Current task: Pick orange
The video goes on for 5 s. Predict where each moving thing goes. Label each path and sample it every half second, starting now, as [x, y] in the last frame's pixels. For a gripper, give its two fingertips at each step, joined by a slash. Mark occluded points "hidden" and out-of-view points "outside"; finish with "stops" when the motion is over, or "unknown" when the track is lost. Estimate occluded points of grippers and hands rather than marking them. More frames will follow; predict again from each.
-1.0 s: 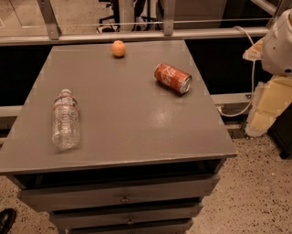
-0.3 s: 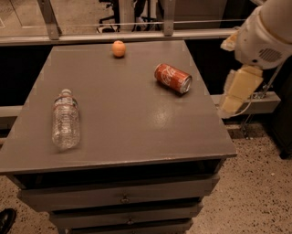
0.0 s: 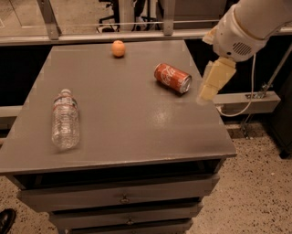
robot gripper: [202, 102]/[201, 93] [182, 95]/[181, 85] [164, 89]/[164, 80] [147, 83]/[148, 75] [130, 78]/[132, 70] [119, 68]/[122, 61] [110, 63]/[113, 56] [103, 60]/[107, 53] [102, 61]/[106, 53] [109, 53]/[112, 48] [113, 48]/[115, 43]

